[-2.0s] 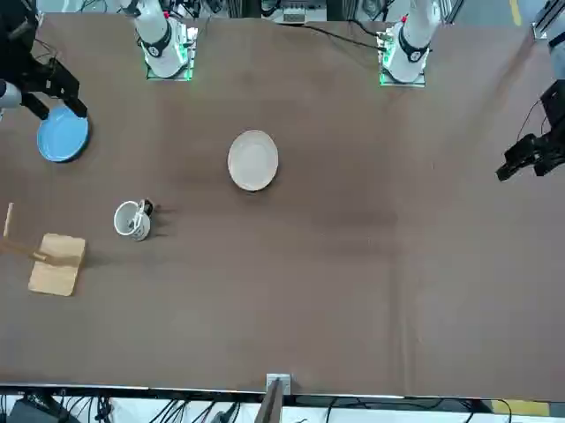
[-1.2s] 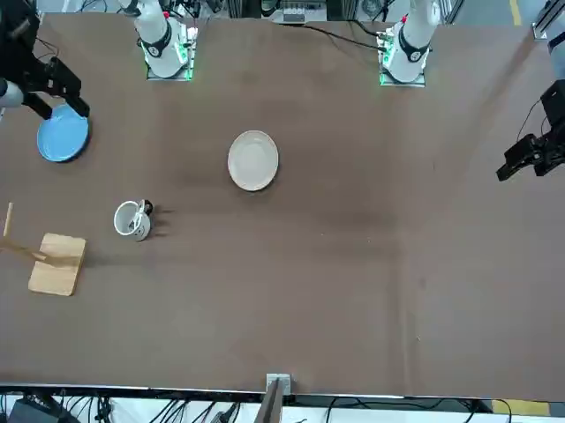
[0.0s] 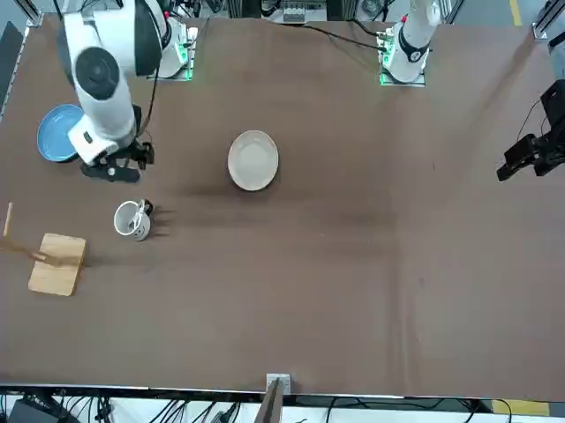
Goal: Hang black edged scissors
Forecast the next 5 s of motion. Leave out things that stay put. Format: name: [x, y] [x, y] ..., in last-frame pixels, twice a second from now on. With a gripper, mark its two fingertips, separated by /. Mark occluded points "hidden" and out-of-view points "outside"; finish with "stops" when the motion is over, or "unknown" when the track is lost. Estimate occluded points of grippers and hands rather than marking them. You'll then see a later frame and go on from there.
left gripper: [120, 172]/[144, 169] [132, 198]/[150, 196] [135, 206]/[152, 203] [137, 211]/[153, 206] [136, 213]/[151, 207] [136, 213]/[149, 207] [137, 213]/[147, 208] [139, 212]/[145, 209] [139, 211]/[143, 209] [134, 210]/[139, 207] [127, 207]/[132, 204]

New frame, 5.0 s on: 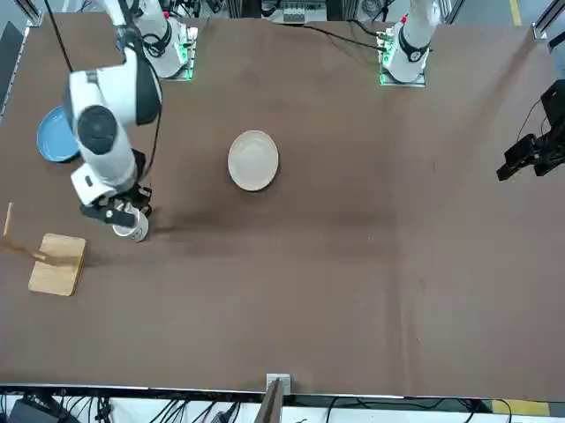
black-bladed scissors with white handles: [129, 211] [105, 213] [83, 214] [60, 222] [38, 230] [22, 236] [17, 238] [17, 237] [16, 237] [14, 234] [11, 233]
left gripper: [127, 207]/[132, 204] [109, 204]/[114, 200] [86, 204]/[90, 201] [61, 214]/[66, 210] [37, 223]/[41, 219] [19, 230]/[23, 225] [12, 231]/[15, 227] [11, 230]/[14, 226] [10, 230]/[13, 226] [7, 227]/[11, 223] [5, 226]/[8, 222]

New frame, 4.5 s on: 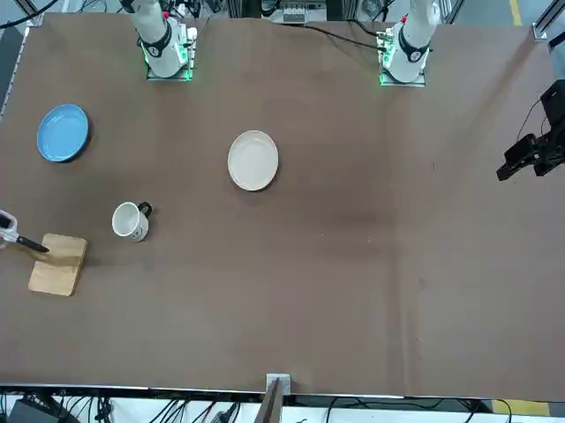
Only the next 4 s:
left gripper: [7, 227]/[11, 223] [5, 226]/[8, 222] [3, 224]/[6, 220] [1, 224]/[4, 218] [0, 222]/[2, 208] [0, 208]/[6, 191] [0, 183]/[12, 170] [0, 146]/[24, 137] [23, 132]/[64, 128]

